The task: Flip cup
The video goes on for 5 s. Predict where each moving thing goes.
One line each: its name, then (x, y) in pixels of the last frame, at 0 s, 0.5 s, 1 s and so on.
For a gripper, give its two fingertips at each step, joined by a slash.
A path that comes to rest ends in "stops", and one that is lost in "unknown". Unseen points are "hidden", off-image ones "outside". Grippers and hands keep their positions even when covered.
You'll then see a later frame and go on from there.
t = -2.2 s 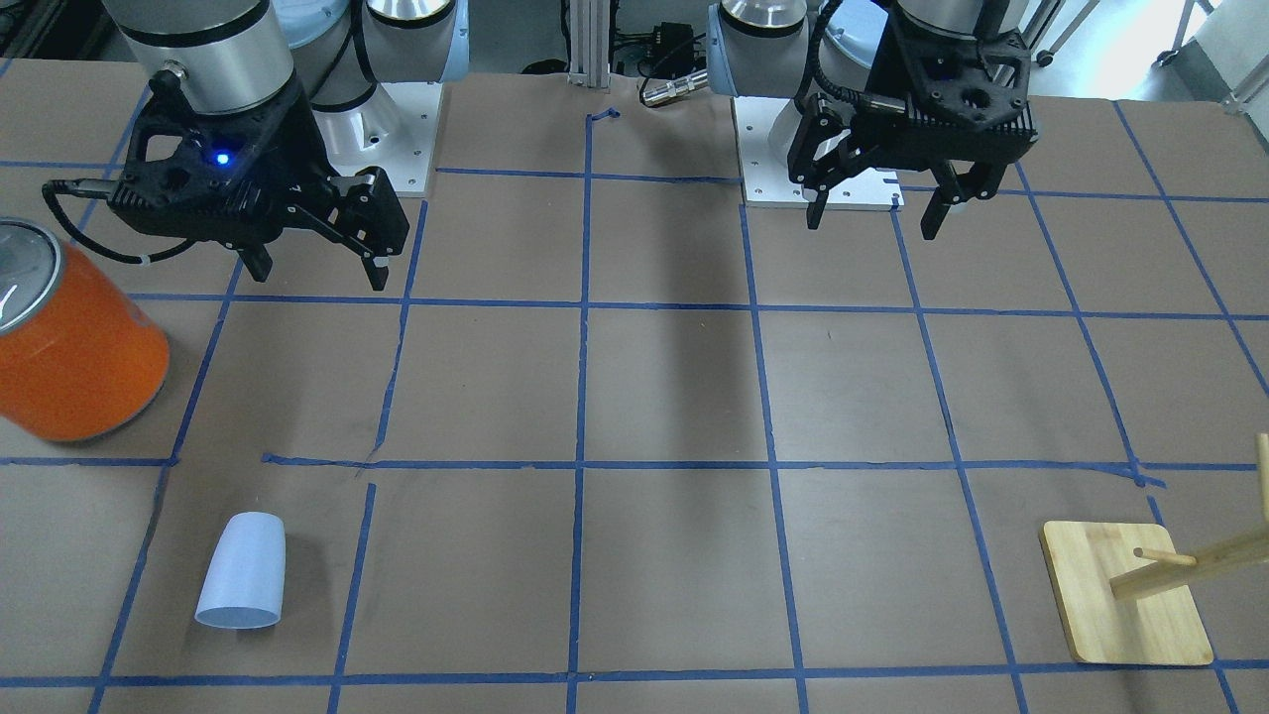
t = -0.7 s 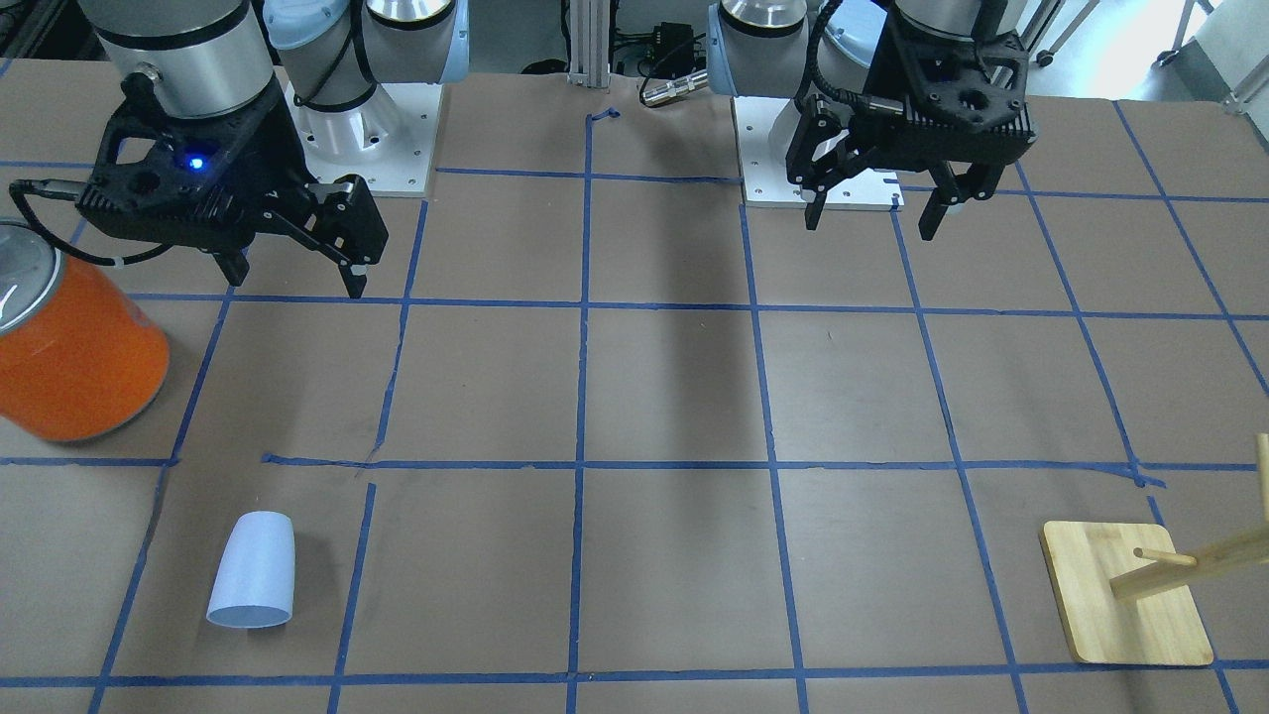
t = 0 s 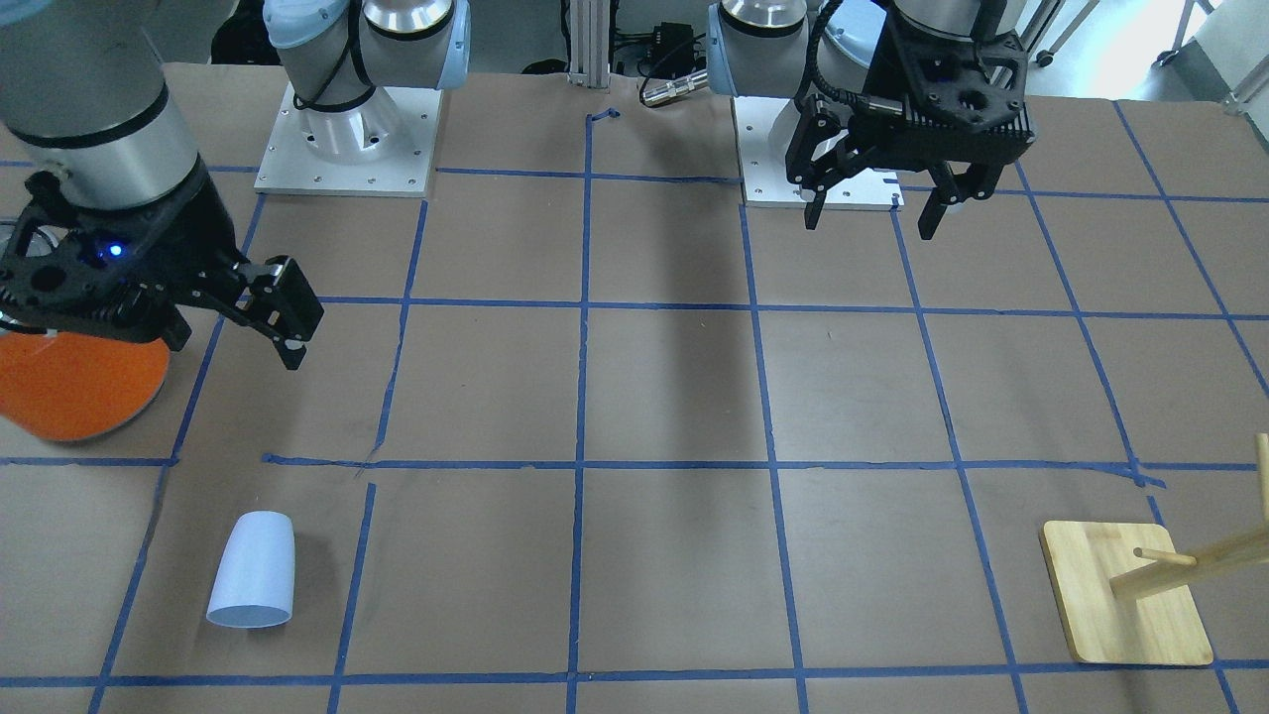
light blue cup: (252, 571) (252, 571) (252, 571) (280, 566) (389, 545) (498, 524) (601, 489) (616, 488) (627, 488) (638, 488) (638, 488)
robot's right gripper: (270, 433)/(169, 415) (292, 528)/(200, 523) (299, 578)/(214, 579) (305, 579)/(231, 584) (369, 554)/(297, 577) (537, 485)/(490, 539) (616, 462)/(613, 522) (628, 453)/(637, 508) (626, 448)/(632, 508) (624, 436)/(628, 503) (575, 381)/(563, 454)

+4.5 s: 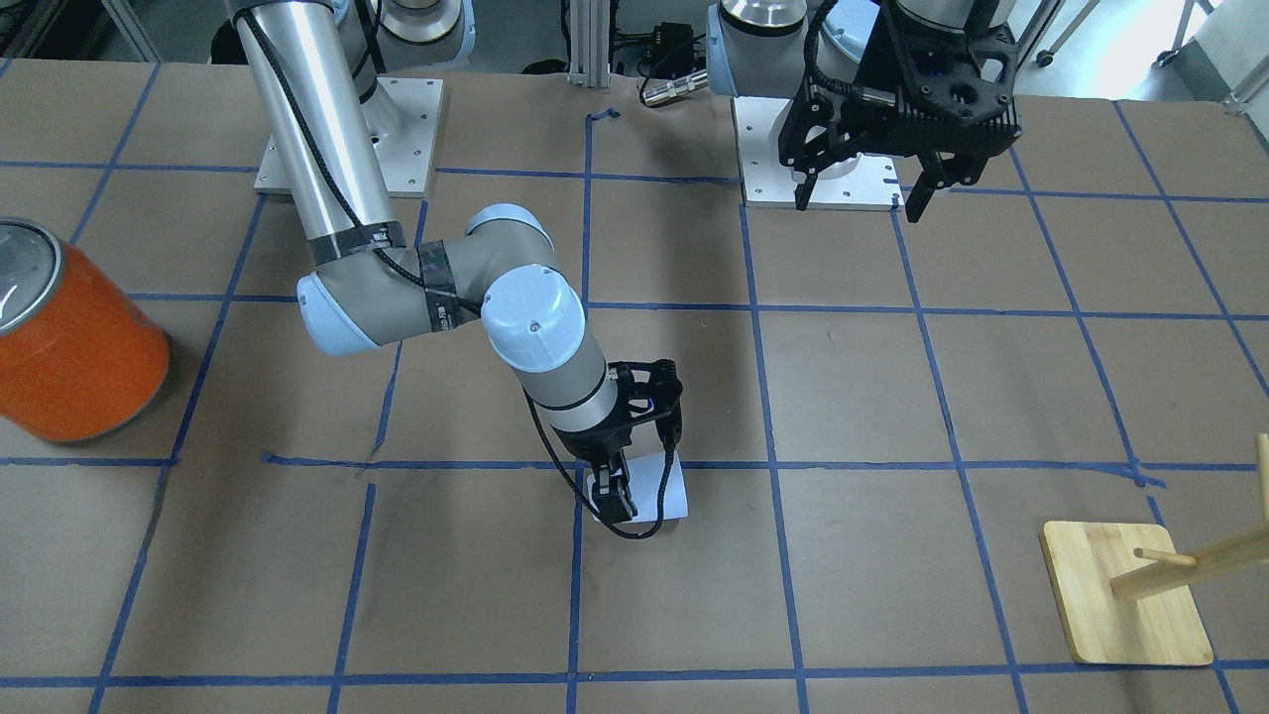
light blue cup: (638, 488) (638, 488) (638, 488) (638, 488) (638, 488) (638, 488) (638, 488) (638, 488) (639, 488) (663, 491) (768, 504)
robot's left gripper: (912, 224)/(813, 212) (908, 245)/(815, 224) (850, 370)/(777, 346) (774, 444)/(716, 418) (723, 483)/(676, 455) (698, 483)/(658, 459) (676, 477)/(639, 458) (661, 475)/(628, 458) (647, 479)/(634, 475) (645, 478)/(641, 477) (701, 494)/(698, 493)
robot's right gripper: (623, 434)/(626, 501) (570, 376)/(557, 450) (454, 298)/(408, 371) (423, 283)/(345, 347) (384, 262)/(281, 302) (388, 260)/(280, 280) (384, 263)/(275, 265) (384, 255)/(279, 253) stops

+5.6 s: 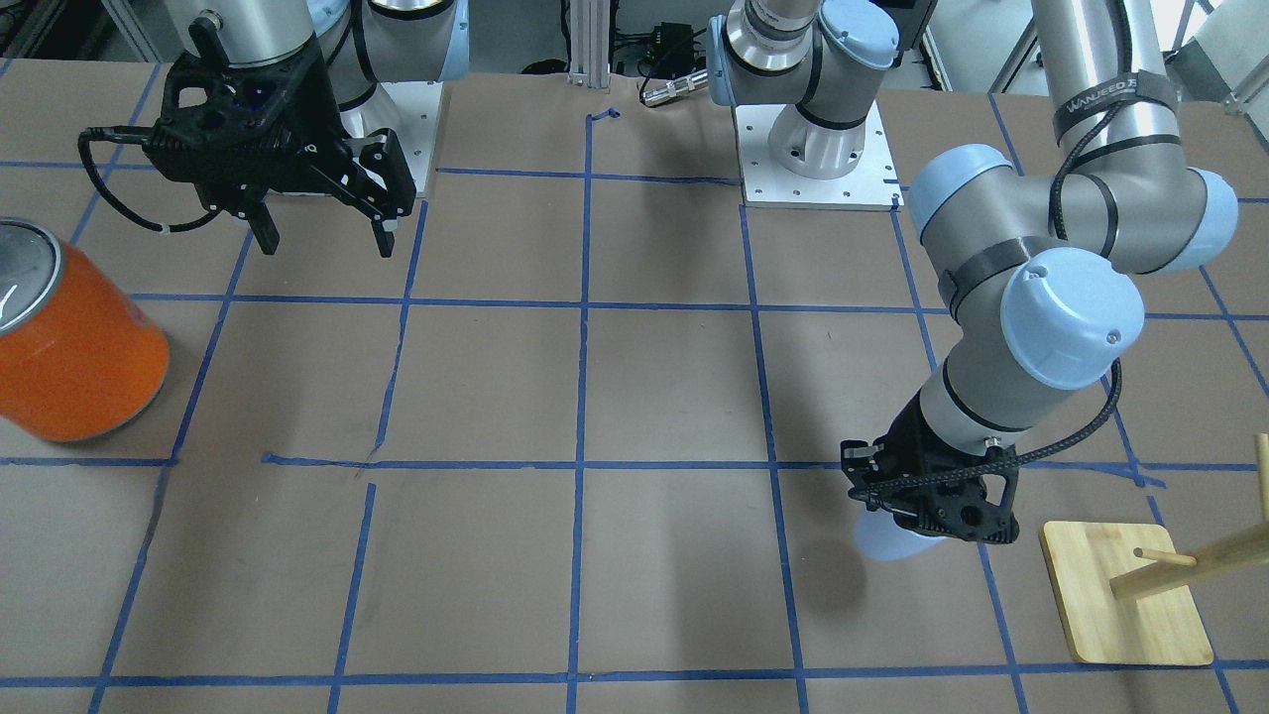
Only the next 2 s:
light blue cup: (900, 522) (908, 541) (916, 560) stops
robot's left gripper: (869, 506)/(865, 505) (908, 549)/(904, 548) (893, 549)/(884, 547) (930, 535)/(863, 521) (912, 430)/(820, 415)

